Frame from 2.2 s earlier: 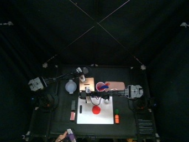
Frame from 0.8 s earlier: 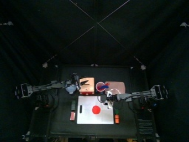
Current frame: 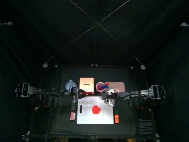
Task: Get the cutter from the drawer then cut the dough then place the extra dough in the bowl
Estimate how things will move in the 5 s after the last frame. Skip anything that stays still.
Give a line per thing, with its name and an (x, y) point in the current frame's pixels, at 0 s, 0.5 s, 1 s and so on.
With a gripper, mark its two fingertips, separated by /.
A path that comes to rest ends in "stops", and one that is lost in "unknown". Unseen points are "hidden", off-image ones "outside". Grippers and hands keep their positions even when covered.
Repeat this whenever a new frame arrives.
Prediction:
small metal cutter: (107, 101) (102, 105) (97, 108) (96, 109) stops
robot's right gripper: (106, 101)/(106, 98) (100, 107)/(100, 104) (96, 110)/(96, 107) (95, 110)/(95, 108) (95, 111)/(95, 107) (95, 111)/(94, 106) (96, 113)/(95, 107) (96, 112)/(95, 109) (96, 111)/(96, 108) (96, 111)/(96, 108) (97, 111)/(96, 105)

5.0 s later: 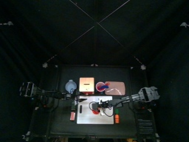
robot's left gripper: (86, 95)/(86, 101) (91, 105)/(90, 111) (94, 108)/(93, 114) (94, 106)/(94, 113) (94, 105)/(94, 112) (94, 105)/(94, 111) (95, 106)/(95, 112) (95, 106)/(95, 112) stops
robot's right gripper: (97, 111)/(96, 105) (103, 111)/(101, 104) (99, 113)/(97, 107) (99, 113)/(97, 107) (99, 112)/(97, 106) (99, 113)/(97, 107) (99, 114)/(98, 108) (99, 113)/(98, 109) (99, 113)/(98, 110) (99, 113)/(98, 110) (98, 112)/(98, 110)

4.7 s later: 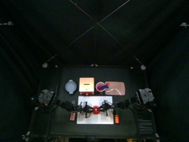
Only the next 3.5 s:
robot's left gripper: (94, 107)/(94, 111) (94, 107)/(94, 111) (94, 107)/(94, 111) (94, 106)/(94, 113) (91, 105)/(90, 112) stops
robot's right gripper: (98, 112)/(98, 110) (98, 112)/(98, 110) (97, 112)/(97, 110) (98, 113)/(98, 107) (97, 113)/(97, 107) (95, 112)/(95, 106) stops

